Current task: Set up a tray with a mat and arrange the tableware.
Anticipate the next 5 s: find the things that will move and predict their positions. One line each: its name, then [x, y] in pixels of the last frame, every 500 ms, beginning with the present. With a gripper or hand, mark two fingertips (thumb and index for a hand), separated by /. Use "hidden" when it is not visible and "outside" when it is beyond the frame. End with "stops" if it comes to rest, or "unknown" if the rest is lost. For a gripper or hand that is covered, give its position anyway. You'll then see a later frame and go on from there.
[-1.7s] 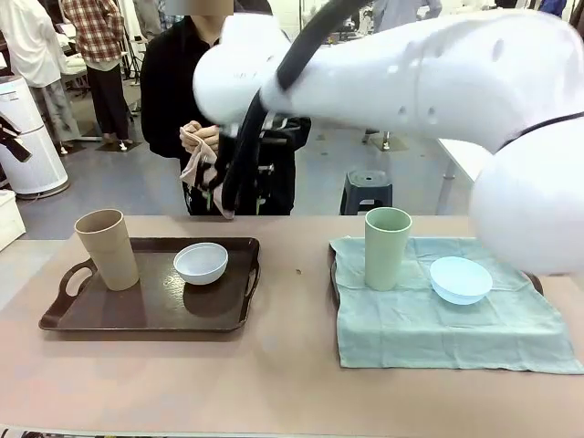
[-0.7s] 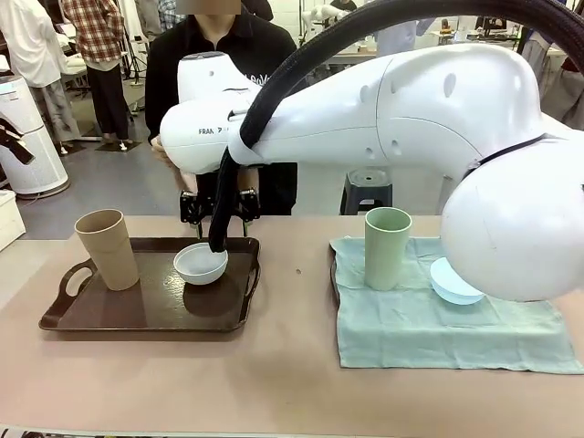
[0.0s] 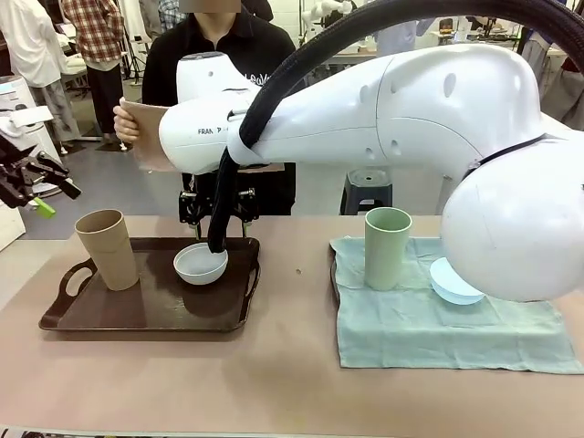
tan cup: [108, 250] [108, 250] [108, 250] [108, 250] [109, 251] [110, 251] [114, 249] [119, 247] [119, 247] [120, 245] [116, 241]
peach cloth mat: [205, 139] [210, 139] [214, 139] [214, 144] [217, 151] [219, 158] [217, 161] [215, 164] [221, 169] [230, 178] [223, 180]
hand on the left: [123, 100]/[134, 118] [151, 94]/[158, 109] [178, 89]/[182, 99] [181, 93]/[183, 103] [179, 91]/[182, 99] [179, 89]/[182, 97] [185, 94]/[187, 101] [192, 99]/[192, 106] [201, 104]/[203, 112] [221, 116]/[224, 124] [187, 116]/[185, 123]
hand on the right: outside outside outside outside outside outside outside [225, 99]/[224, 107] [231, 104]/[229, 112] [239, 114]/[237, 122] outside
robot's left gripper: [54, 215]/[79, 197] [53, 215]/[78, 196] [49, 218]/[70, 195] [62, 245]/[84, 221] [69, 253]/[94, 229] [81, 260]/[107, 238] [91, 258]/[114, 235] [106, 261]/[127, 237] [125, 264]/[139, 247] [125, 262]/[139, 246] [131, 256]/[138, 248]
robot's right gripper: [244, 235]/[202, 237] [244, 235]/[202, 237] [244, 236]/[202, 237] [244, 236]/[202, 237] [243, 238]/[202, 239] [238, 246]/[197, 247] [235, 255]/[195, 258] [238, 258]/[198, 261] [237, 262]/[206, 264] [231, 268]/[213, 269] [223, 266]/[219, 267]

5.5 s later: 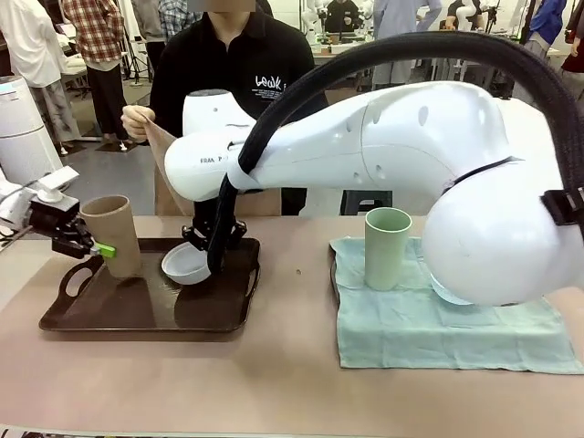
tan cup: [112, 236] [78, 201] [45, 165] [45, 165] [45, 165] [45, 165] [45, 165] [45, 165] [45, 165] [52, 175] [66, 192]
white bowl: [189, 263] [179, 240] [170, 216] [169, 215] [168, 214] [168, 214] [168, 214] [168, 214] [168, 214] [176, 225] [187, 243]
peach cloth mat: [215, 183] [194, 196] [173, 210] [160, 255] [146, 299] [148, 298] [146, 298] [150, 295] stops
hand on the left: [152, 116]/[146, 121] [119, 146]/[114, 153] [86, 175]/[81, 185] [61, 241]/[49, 257] [36, 308]/[16, 328] [73, 246]/[67, 264] [109, 232]/[93, 243] [139, 207]/[126, 218] outside outside [188, 208]/[180, 216]
hand on the right: outside outside [255, 201]/[269, 214] [235, 252]/[250, 274] [216, 303]/[230, 334] [248, 246]/[254, 259] [244, 235]/[263, 248] [255, 213]/[263, 220] [256, 208]/[261, 212] [255, 212]/[262, 217] [252, 210]/[257, 216]
robot's left gripper: [115, 254]/[133, 234] [53, 192]/[75, 170] [47, 186]/[69, 164] [48, 187]/[70, 165] [48, 186]/[70, 165] [48, 186]/[70, 165] [48, 186]/[70, 165] [48, 186]/[70, 165] [48, 186]/[70, 165] [49, 188]/[71, 166] [76, 218]/[98, 199]
robot's right gripper: [218, 262]/[216, 263] [198, 216]/[195, 216] [204, 216]/[202, 216] [202, 215]/[200, 215] [202, 214]/[199, 215] [202, 214]/[199, 215] [202, 214]/[199, 215] [202, 214]/[199, 215] [202, 214]/[199, 215] [206, 219]/[203, 219] [218, 251]/[215, 251]

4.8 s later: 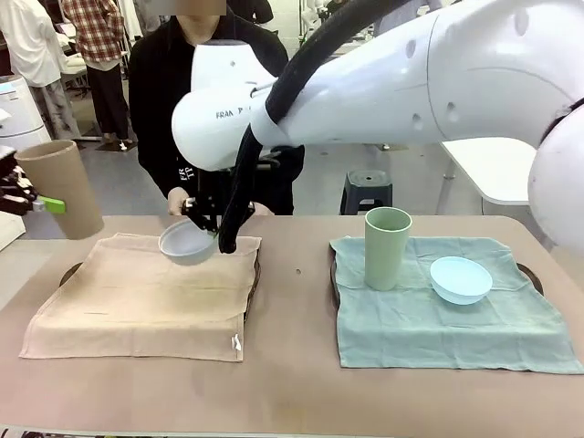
tan cup: [63, 189] [70, 197] [87, 220] [102, 234] [112, 243] [118, 246] [120, 241] stops
white bowl: [188, 242] [186, 245] [198, 259] [201, 265] stops
hand on the left: [186, 208]/[178, 216] [192, 207]/[184, 216] outside outside outside outside outside outside outside [237, 197]/[233, 203] outside
hand on the right: [251, 209]/[257, 216] [253, 212]/[257, 216] [278, 206]/[283, 211] [287, 202]/[292, 206] [287, 201]/[292, 204] [286, 203]/[290, 207] [284, 202]/[287, 206] stops
robot's left gripper: [64, 207]/[87, 187] [73, 216]/[95, 197] [89, 241]/[110, 221] [103, 253]/[123, 233] [113, 261]/[133, 241] [117, 266]/[140, 243] [114, 266]/[132, 246] [87, 260]/[97, 240] [62, 223]/[55, 215] [57, 206]/[44, 201] [58, 213]/[46, 208]
robot's right gripper: [219, 243]/[217, 243] [217, 249]/[215, 249] [231, 262]/[229, 262] [228, 267]/[225, 267] [228, 270]/[226, 270] [241, 268]/[215, 268] [236, 263]/[216, 263] [238, 249]/[216, 249] [255, 238]/[233, 239] [254, 222]/[229, 224] [255, 228]/[230, 229]

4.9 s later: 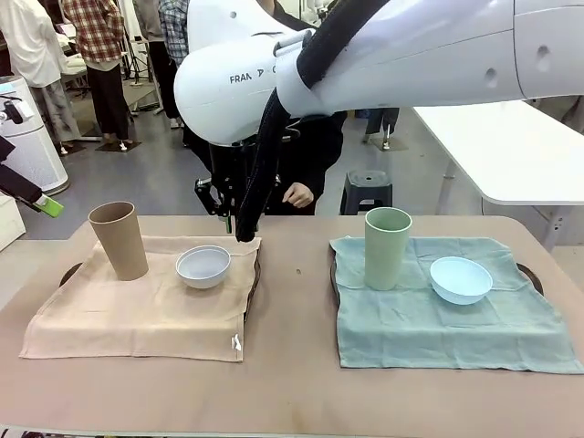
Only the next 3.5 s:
hand on the left: outside outside [247, 195]/[243, 201] [245, 195]/[241, 200] [229, 203]/[224, 207] [213, 210]/[206, 214] stops
hand on the right: [284, 200]/[288, 203] [283, 199]/[287, 203] [287, 201]/[289, 203] [288, 200]/[291, 203] [277, 203]/[281, 206] [262, 207]/[267, 211] [263, 209]/[269, 213] [264, 212]/[271, 215]
robot's left gripper: [58, 214]/[46, 209] [63, 212]/[47, 209] [45, 240]/[2, 230] [60, 233]/[20, 224] [65, 204]/[39, 210] [58, 196]/[41, 208] [23, 165]/[41, 204] [28, 161]/[47, 205]
robot's right gripper: [256, 229]/[232, 231] [254, 226]/[230, 228] [296, 193]/[267, 195] [330, 176]/[298, 181] [420, 172]/[395, 159] [457, 201]/[427, 185] [548, 211]/[543, 161] [562, 223]/[562, 163]

